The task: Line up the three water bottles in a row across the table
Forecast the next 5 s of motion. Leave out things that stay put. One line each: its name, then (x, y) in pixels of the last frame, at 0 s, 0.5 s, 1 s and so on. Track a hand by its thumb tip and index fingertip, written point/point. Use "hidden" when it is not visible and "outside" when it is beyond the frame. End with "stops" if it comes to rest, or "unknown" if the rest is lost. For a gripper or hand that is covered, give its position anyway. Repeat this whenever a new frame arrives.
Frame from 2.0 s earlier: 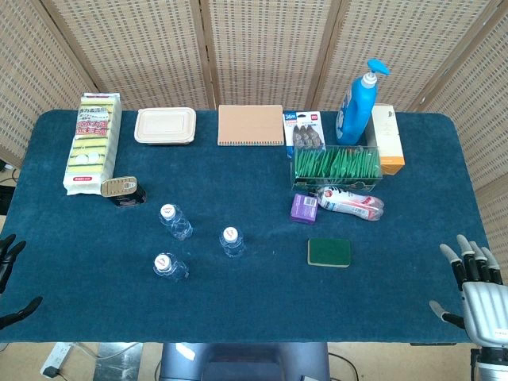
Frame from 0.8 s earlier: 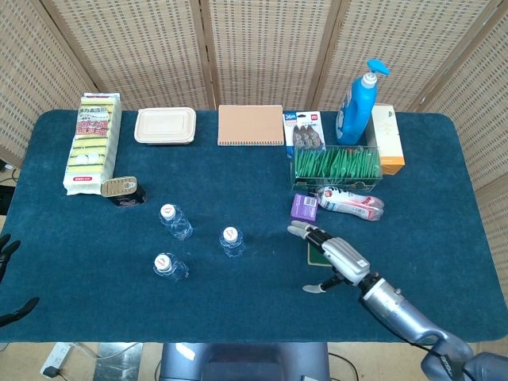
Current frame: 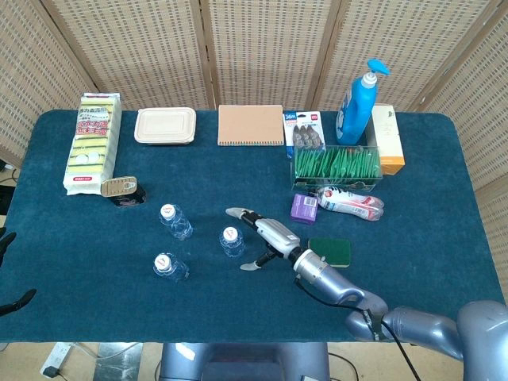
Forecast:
clear water bottle with white cap: (232, 241) (237, 245) (256, 238) (289, 239) (298, 240) (306, 240) (298, 239) stops
left robot hand: (35, 290)/(15, 233) (33, 289)/(12, 233) (37, 292)/(17, 235) (41, 295)/(25, 237) (40, 295)/(22, 237) (40, 297)/(23, 240) (40, 298)/(23, 240) (46, 299)/(32, 240) (81, 301)/(77, 241) (133, 302)/(137, 243) (161, 293)/(166, 239)
right robot hand: (241, 267)/(227, 211) (236, 258)/(233, 232) (254, 250)/(252, 227) (286, 250)/(284, 227) (296, 251)/(294, 228) (309, 253)/(302, 223) (311, 257)/(303, 206) (365, 266)/(363, 205) (405, 306)/(409, 242) (414, 317)/(420, 253) (416, 315)/(422, 251)

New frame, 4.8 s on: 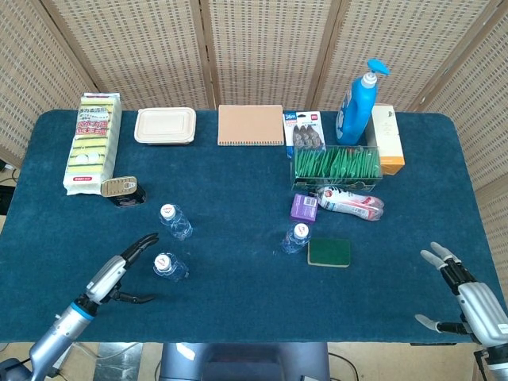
clear water bottle with white cap: (171, 267) (171, 267) (175, 267) (205, 253) (241, 237) (256, 235) stops
left robot hand: (154, 298)/(158, 239) (171, 285)/(178, 240) (184, 277)/(188, 251) (217, 261)/(218, 245) (252, 245)/(251, 225) (265, 243)/(264, 221) (265, 246)/(268, 212) (261, 251)/(263, 203) (255, 257)/(255, 201) (237, 257)/(235, 193) (175, 224)/(156, 166)
right robot hand: (416, 316)/(421, 252) (417, 315)/(423, 250) (419, 314)/(426, 250) (422, 314)/(430, 250) (424, 313)/(433, 248) (427, 312)/(437, 246) (430, 311)/(439, 245) (429, 313)/(438, 246) (426, 315)/(435, 249) (422, 318)/(428, 252) (417, 320)/(421, 254)

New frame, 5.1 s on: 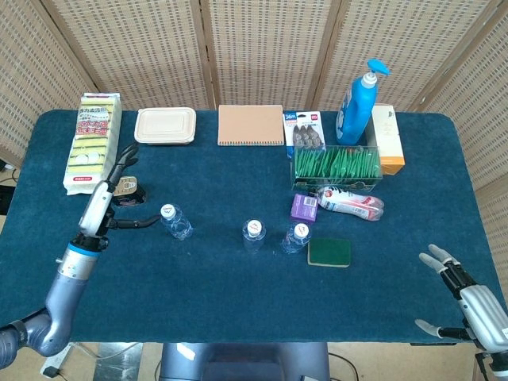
clear water bottle with white cap: (175, 221) (175, 221) (175, 221) (179, 225) (183, 225) (207, 230) (222, 233) (225, 232) (226, 234) (221, 234) (219, 234)
left robot hand: (160, 216)/(137, 160) (169, 231)/(151, 184) (183, 241)/(170, 201) (194, 225)/(198, 202) (198, 225)/(199, 217) (221, 232)/(223, 223) (236, 235)/(238, 226) (239, 233)/(241, 225) (240, 236)/(245, 213) (237, 240)/(233, 210) (223, 242)/(213, 202)
right robot hand: (416, 321)/(420, 255) (414, 321)/(417, 255) (414, 321)/(417, 255) (418, 318)/(422, 252) (418, 318)/(422, 252) (420, 318)/(425, 252) (426, 311)/(433, 247) (432, 302)/(444, 241) (432, 302)/(444, 241) (432, 303)/(443, 242) (430, 306)/(439, 245)

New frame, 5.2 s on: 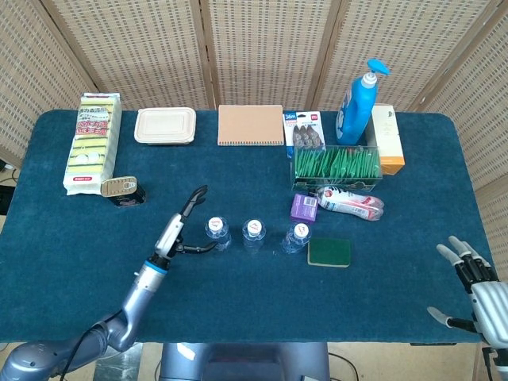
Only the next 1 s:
left robot hand: (217, 242)/(205, 198) (134, 245)/(117, 190) (60, 274)/(42, 217)

